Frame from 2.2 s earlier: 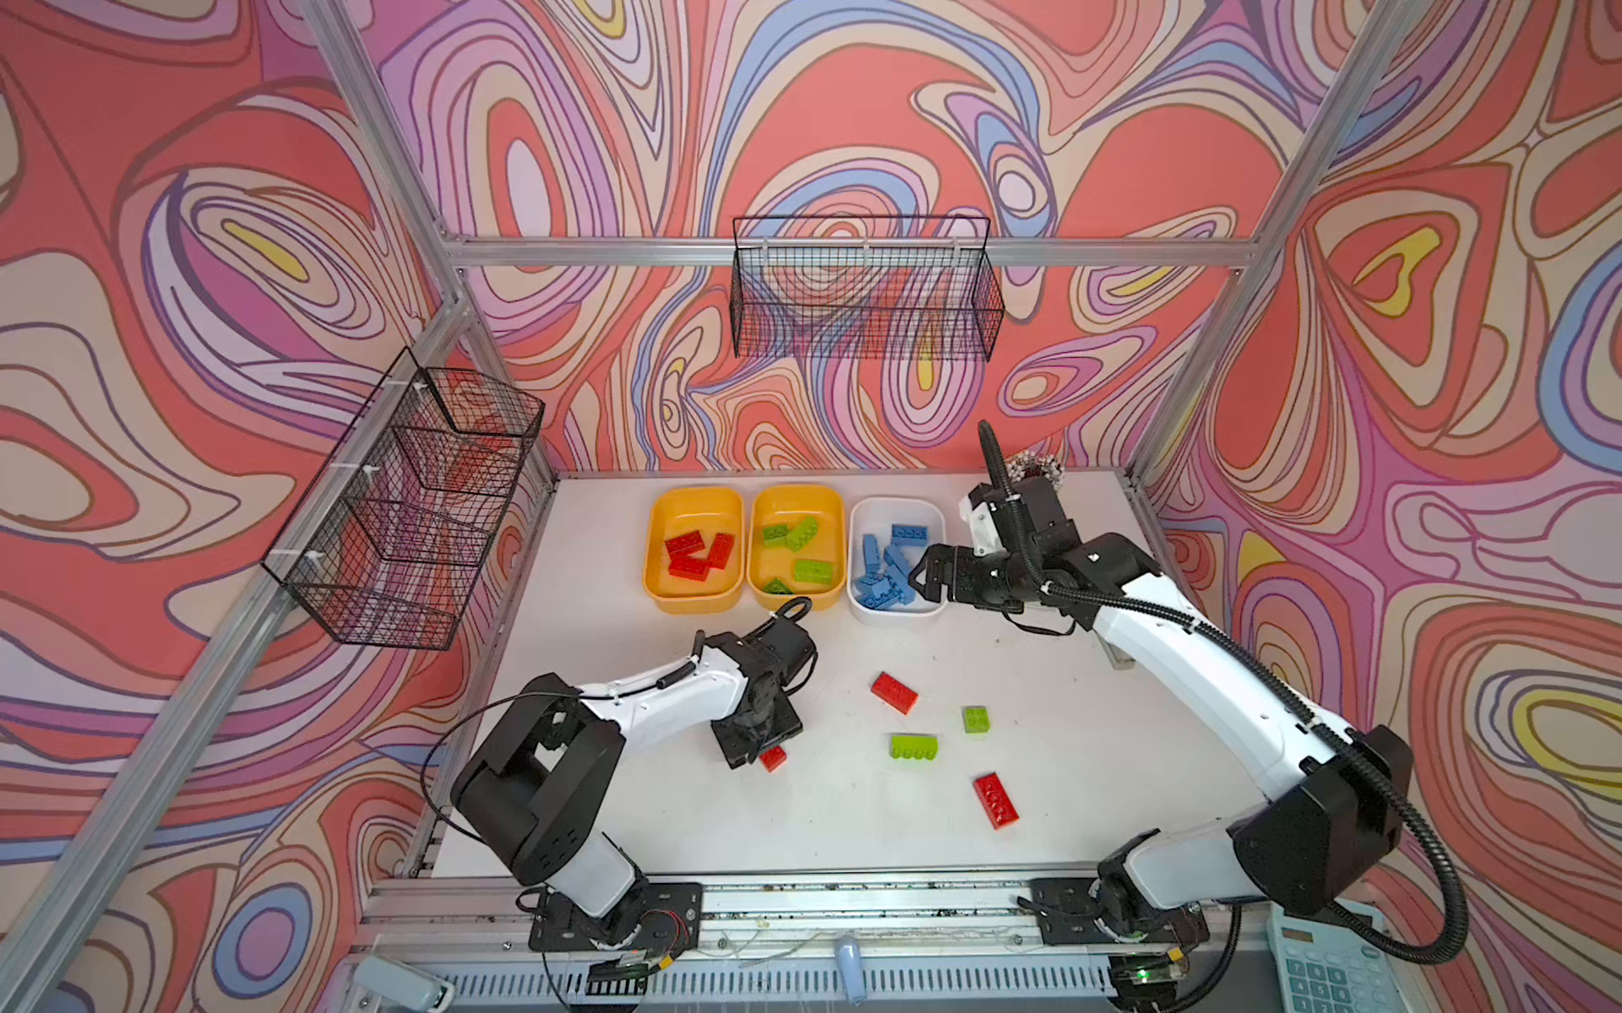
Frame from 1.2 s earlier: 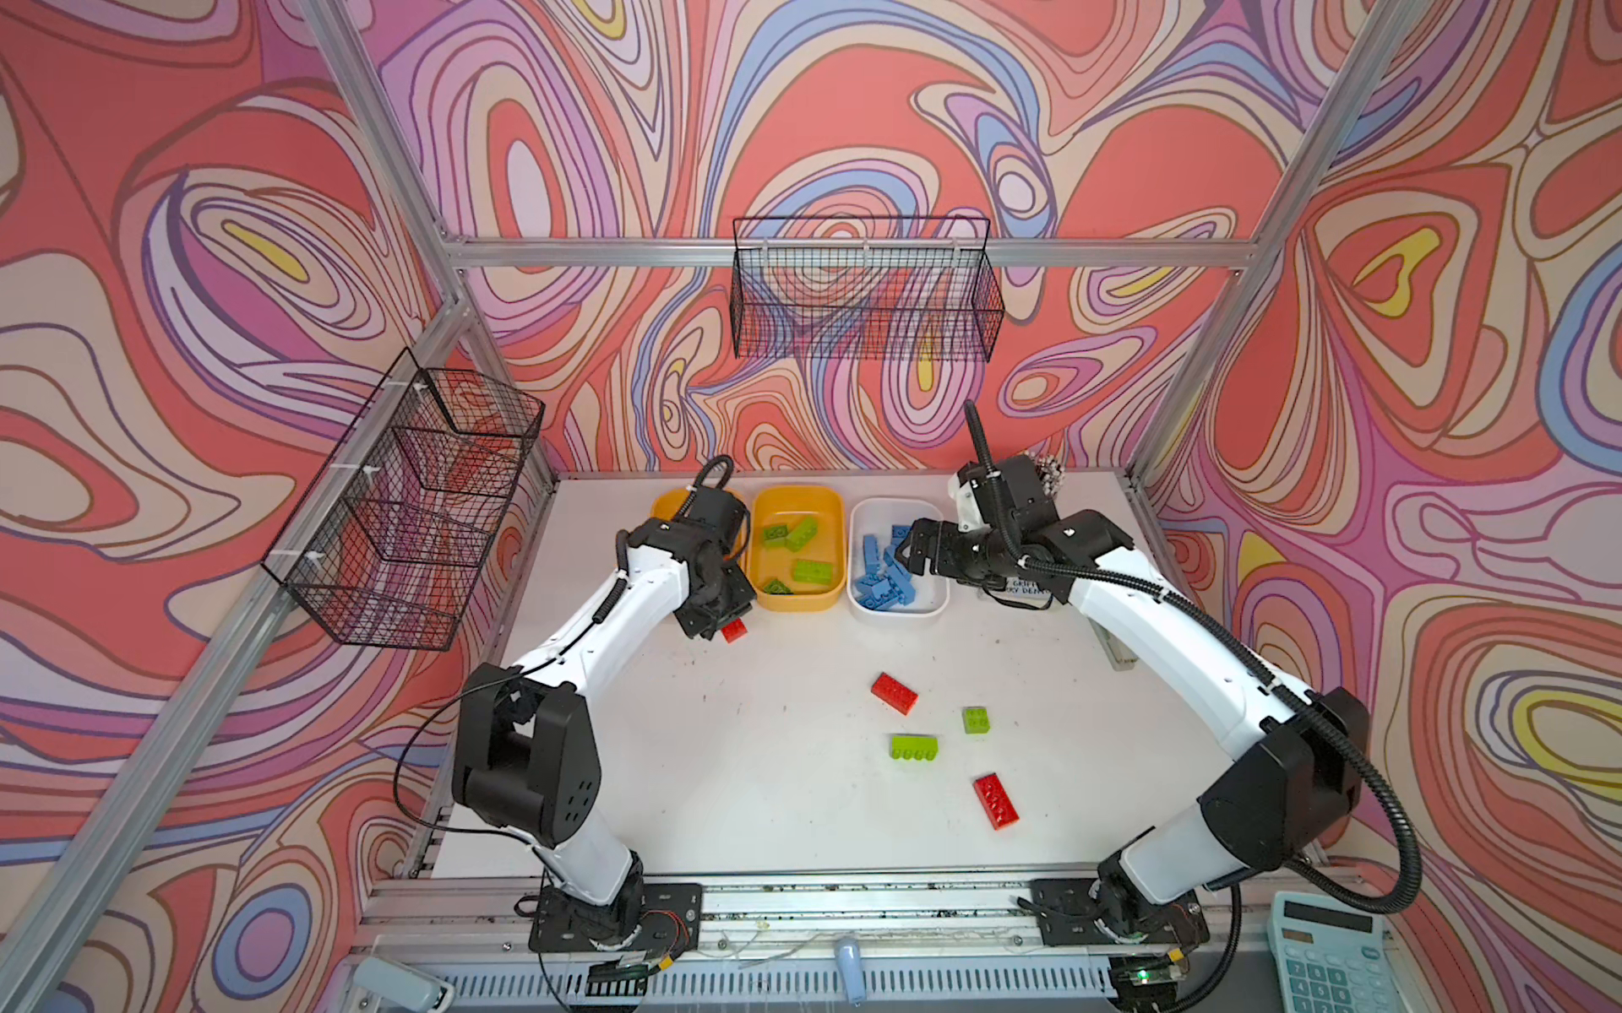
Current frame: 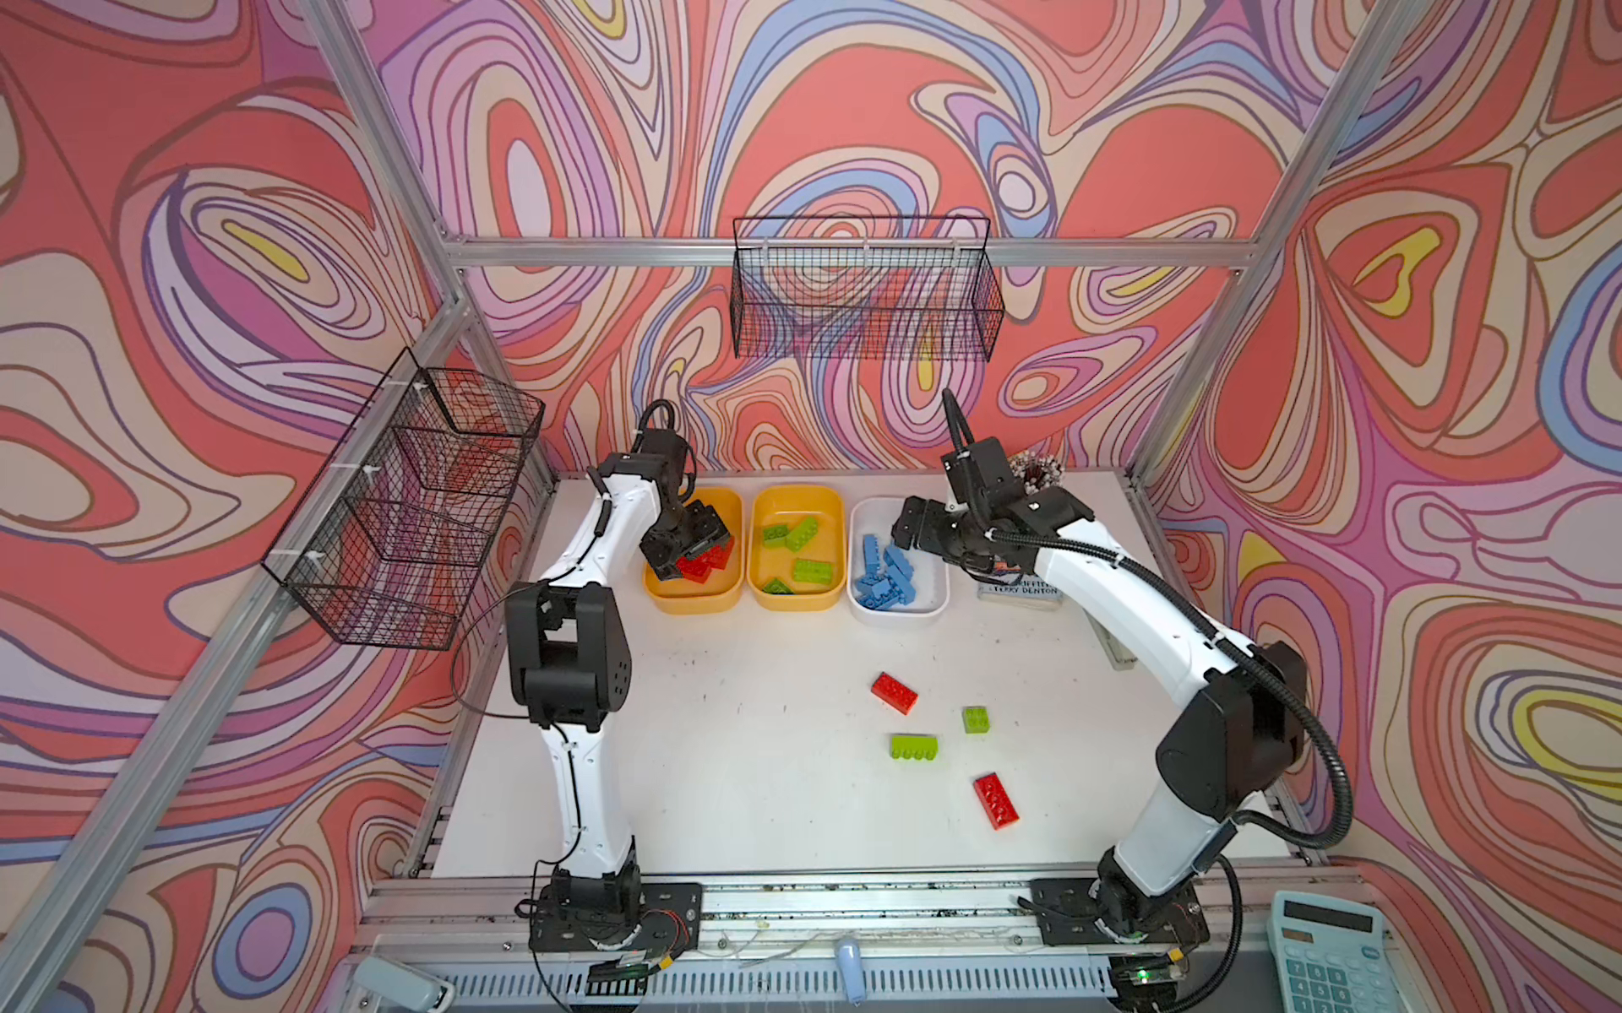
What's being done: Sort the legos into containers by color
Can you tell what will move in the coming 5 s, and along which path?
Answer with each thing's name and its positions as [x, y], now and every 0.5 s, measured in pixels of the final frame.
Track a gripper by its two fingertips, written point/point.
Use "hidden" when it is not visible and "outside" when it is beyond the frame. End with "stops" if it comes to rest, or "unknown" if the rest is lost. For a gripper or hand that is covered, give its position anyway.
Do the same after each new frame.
long red lego brick: [892, 691] [892, 691] [892, 691] hidden hidden hidden hidden hidden hidden [689, 529] hidden
robot's left gripper: [686, 573]/[725, 547] [804, 615]/[852, 622] [862, 656]/[911, 678] [871, 675]/[917, 702] [874, 675]/[917, 705] [867, 673]/[907, 702] [860, 672]/[896, 695] [809, 644]/[846, 659] [698, 547]/[739, 547] [662, 519]/[702, 510] [663, 559]/[718, 542]
robot's right gripper: [894, 531]/[949, 549] [935, 560]/[991, 585] [993, 608]/[1052, 641] [1020, 617]/[1076, 657] [1019, 616]/[1073, 658] [1019, 616]/[1073, 658] [1019, 614]/[1073, 656] [1003, 595]/[1059, 632] [956, 555]/[1008, 582] [904, 553]/[958, 571] [874, 594]/[932, 601]

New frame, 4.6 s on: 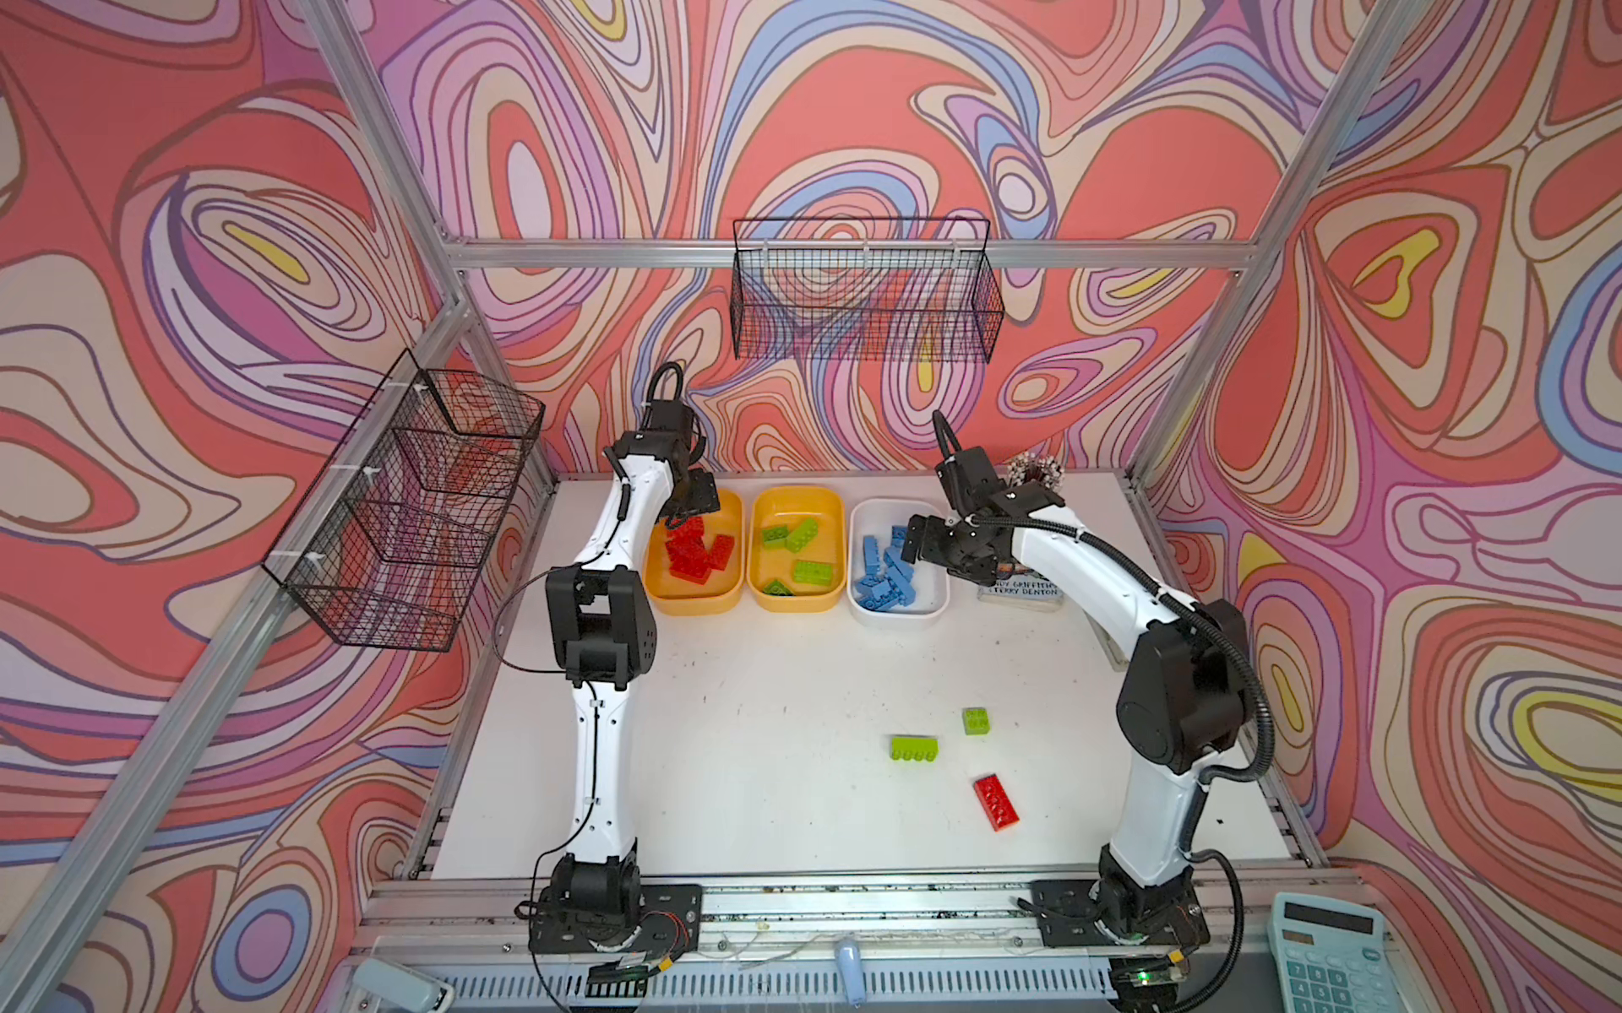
long green lego brick: [912, 745] [912, 745] [912, 745] [912, 745] [912, 745] [912, 745] [912, 745] hidden hidden [811, 572] [819, 570]
robot's left gripper: [661, 515]/[708, 505] [661, 568]/[717, 550] [668, 650]/[730, 630] [669, 668]/[731, 647] [673, 666]/[735, 646] [674, 664]/[736, 644] [674, 670]/[736, 649] [673, 674]/[734, 654] [694, 669]/[753, 654] [685, 658]/[747, 648] [688, 642]/[749, 632]
robot's right gripper: [904, 553]/[957, 570] [870, 620]/[928, 623] [878, 697]/[941, 700] [884, 726]/[946, 737] [873, 730]/[933, 739] [881, 729]/[942, 738] [890, 738]/[951, 747] [887, 741]/[927, 744] [818, 635]/[857, 639] [795, 550]/[829, 555] [794, 535]/[842, 544]

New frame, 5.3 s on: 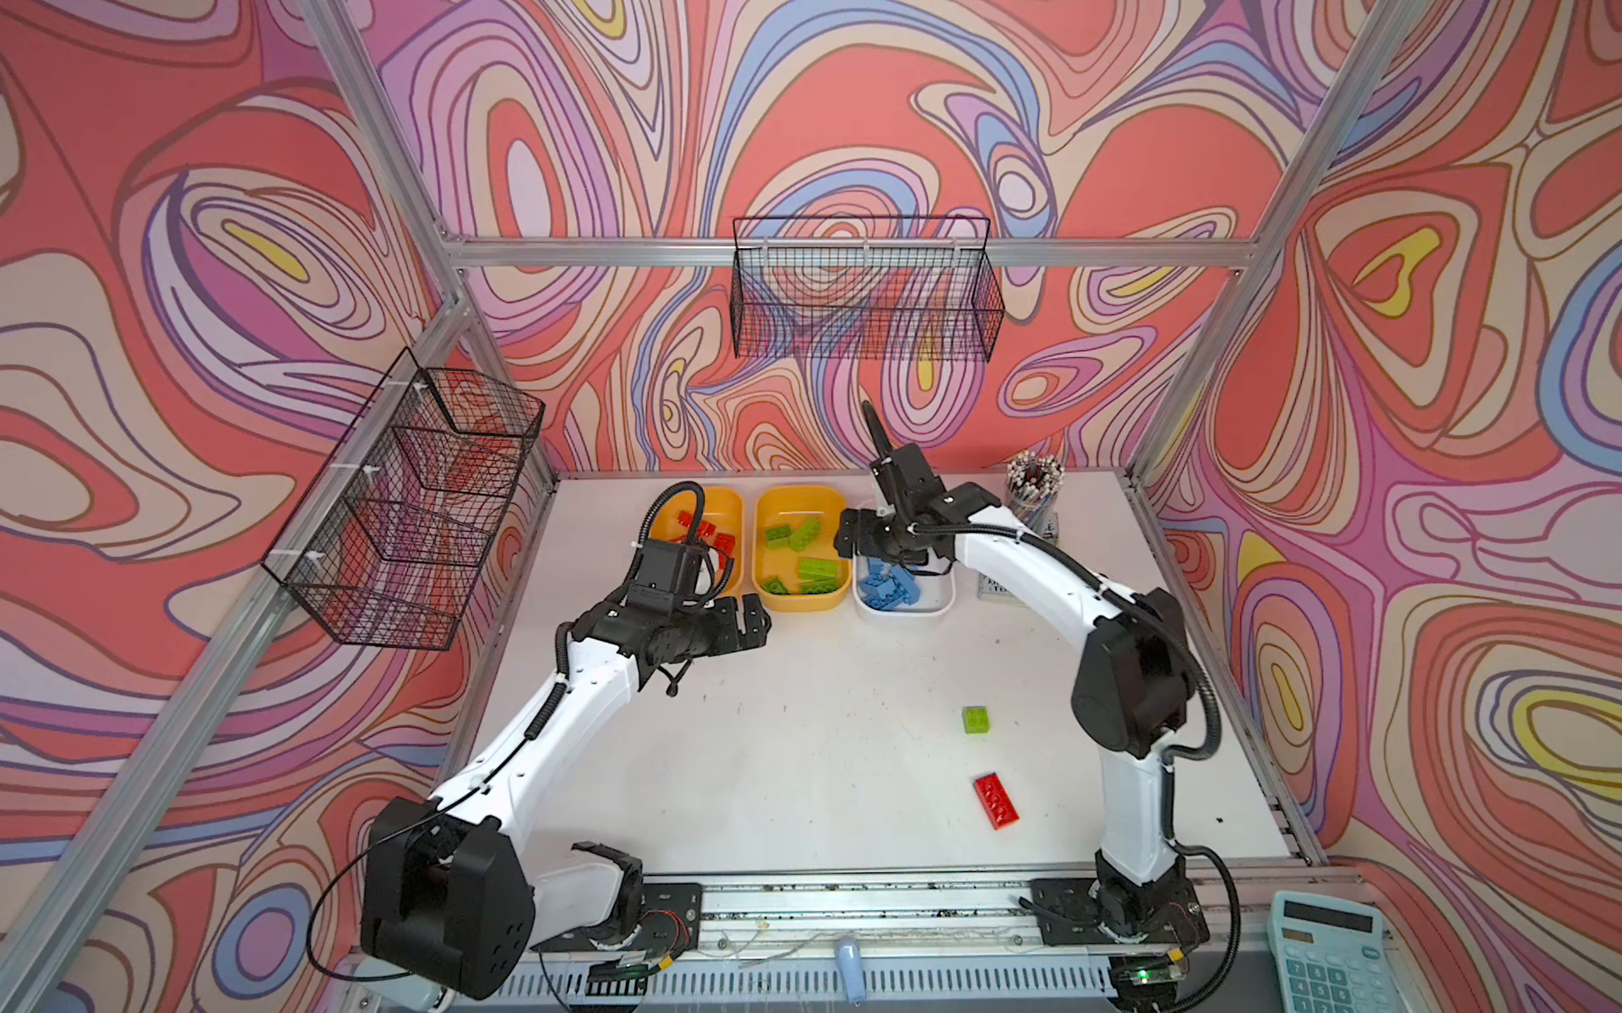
small green lego brick: [976, 719] [976, 719] [976, 719] [976, 719] [976, 719] [976, 719] [942, 668] [895, 598] [818, 543] [784, 552] [781, 555]
robot's left gripper: [711, 635]/[770, 623] [798, 651]/[857, 654] [826, 639]/[886, 644] [849, 624]/[909, 631] [830, 636]/[891, 644] [814, 640]/[875, 650] [790, 648]/[852, 657] [730, 652]/[794, 650] [690, 644]/[755, 632] [692, 633]/[752, 615] [690, 691]/[749, 672]
robot's right gripper: [837, 542]/[887, 549] [941, 653]/[997, 659] [961, 691]/[1015, 700] [970, 698]/[1021, 709] [968, 704]/[1015, 713] [957, 705]/[996, 712] [959, 710]/[976, 713] [908, 618]/[923, 622] [806, 515]/[823, 521] [827, 542]/[862, 549] [965, 722]/[1012, 728]

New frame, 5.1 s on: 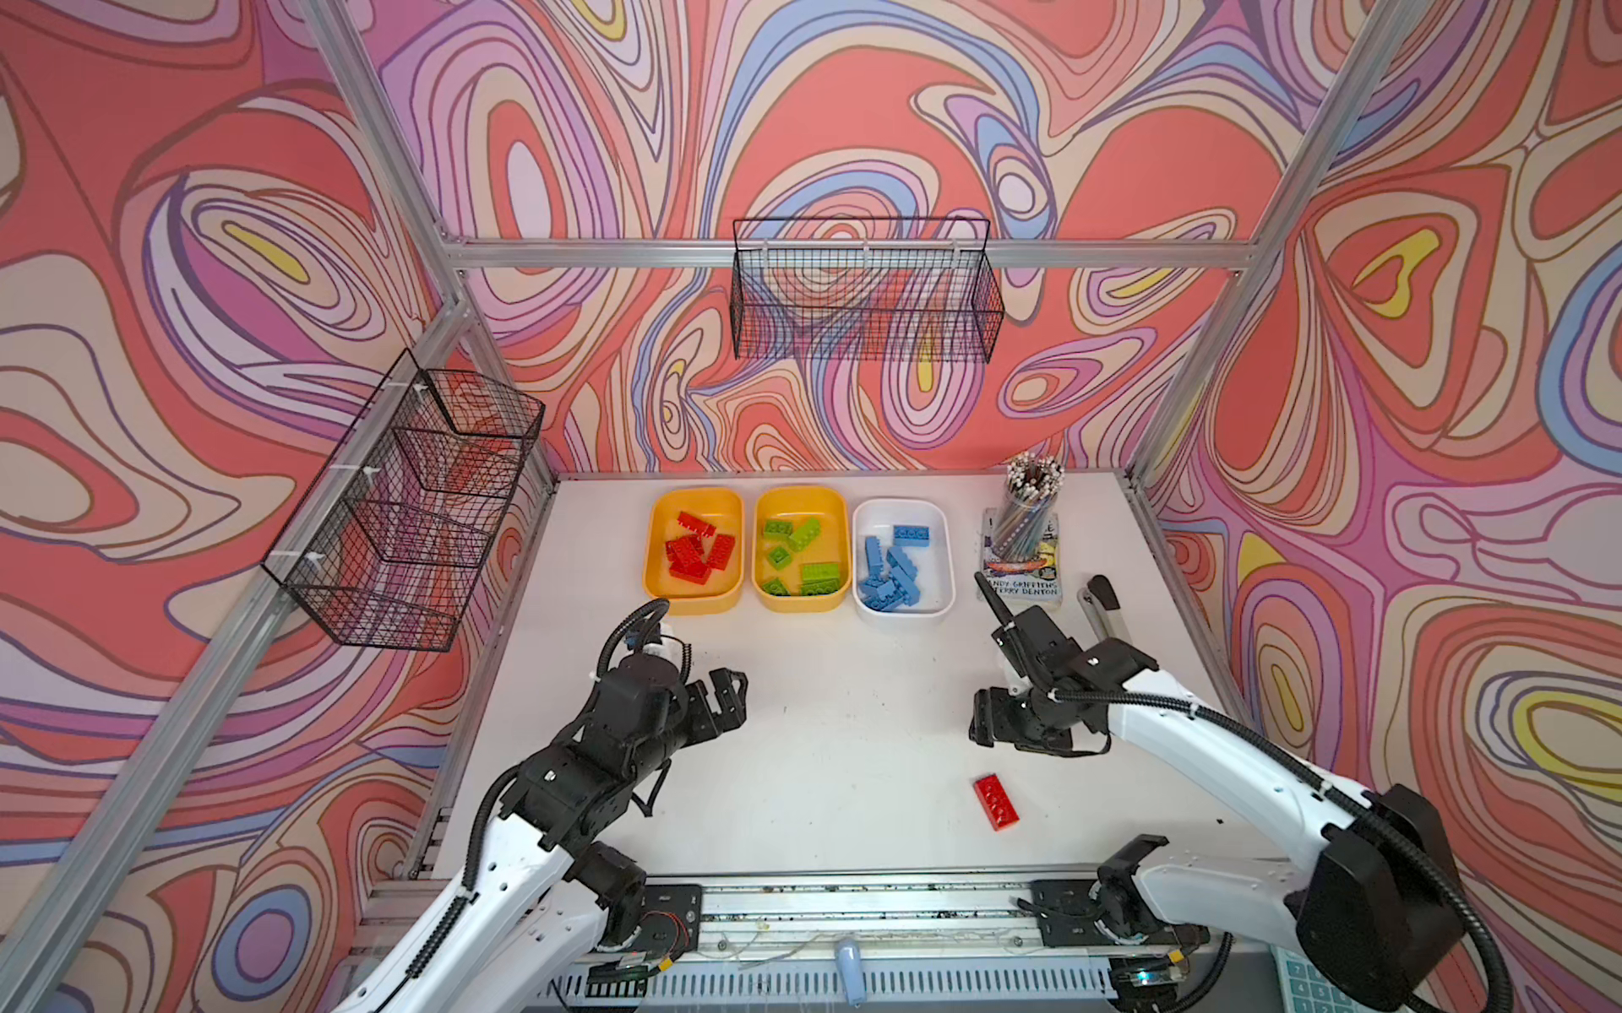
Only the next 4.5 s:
long red lego brick: [996, 800] [995, 802] [960, 777] [824, 637] [736, 571] [709, 579] stops
robot's left gripper: [684, 697]/[744, 677] [665, 711]/[726, 688] [655, 719]/[715, 693] [641, 703]/[700, 665] [611, 673]/[663, 626] [589, 644]/[649, 604] [571, 644]/[637, 613] [576, 647]/[642, 626] [593, 633]/[656, 619] [614, 621]/[675, 614]
robot's right gripper: [971, 734]/[1019, 741] [963, 792]/[1005, 796] [970, 804]/[983, 805] [790, 619]/[805, 619] [724, 562]/[736, 560] [684, 551]/[721, 543] [749, 525]/[791, 512] [965, 597]/[1024, 593] [1027, 595]/[1086, 603] [1028, 585]/[1086, 594]

